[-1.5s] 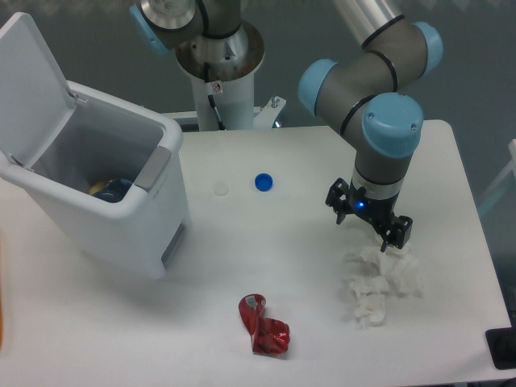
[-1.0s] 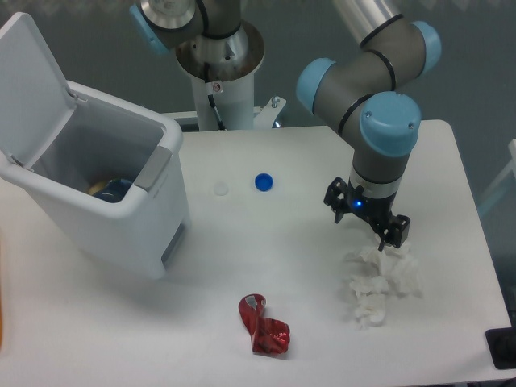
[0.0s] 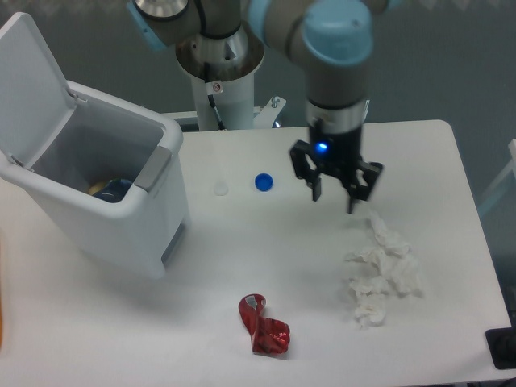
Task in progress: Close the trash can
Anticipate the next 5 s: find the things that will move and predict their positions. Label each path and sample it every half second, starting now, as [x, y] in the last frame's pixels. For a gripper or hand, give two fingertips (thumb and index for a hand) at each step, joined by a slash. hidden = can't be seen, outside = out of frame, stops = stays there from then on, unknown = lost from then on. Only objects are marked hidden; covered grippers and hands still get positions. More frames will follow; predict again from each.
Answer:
white trash can lid: [23, 89] [23, 89] [23, 89] [23, 89] [23, 89] [23, 89] [24, 89] [27, 90] [33, 94] [42, 100] [53, 109]
gripper: [353, 206]/[319, 196] [261, 172]/[259, 172] [170, 119]/[168, 119] [59, 60]/[57, 59] outside outside outside [2, 32]/[0, 31] [15, 44]/[14, 43] [39, 57]/[37, 56] [59, 82]/[57, 81]

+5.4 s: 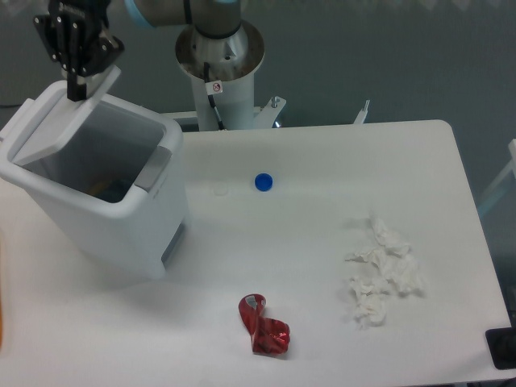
white trash can lid: [64, 118] [74, 128] [80, 135] [83, 139] [86, 143] stops
gripper: [75, 96]/[73, 95] [97, 125]/[94, 124] [112, 136]/[110, 135] [122, 151]/[119, 150] [125, 159]/[121, 157] [126, 161]/[122, 159] [126, 164]/[123, 162] [128, 164]/[125, 162] [128, 163]/[124, 162] [130, 167]/[126, 165] [164, 164]/[126, 150]

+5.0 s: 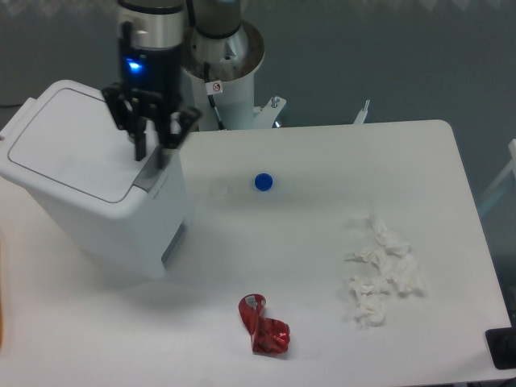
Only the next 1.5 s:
human hand: outside outside [106, 236]/[98, 189] [103, 220]/[107, 185]
gripper: [164, 164]/[126, 150] [314, 207]/[261, 194] [382, 238]/[335, 218] [440, 238]/[396, 212]

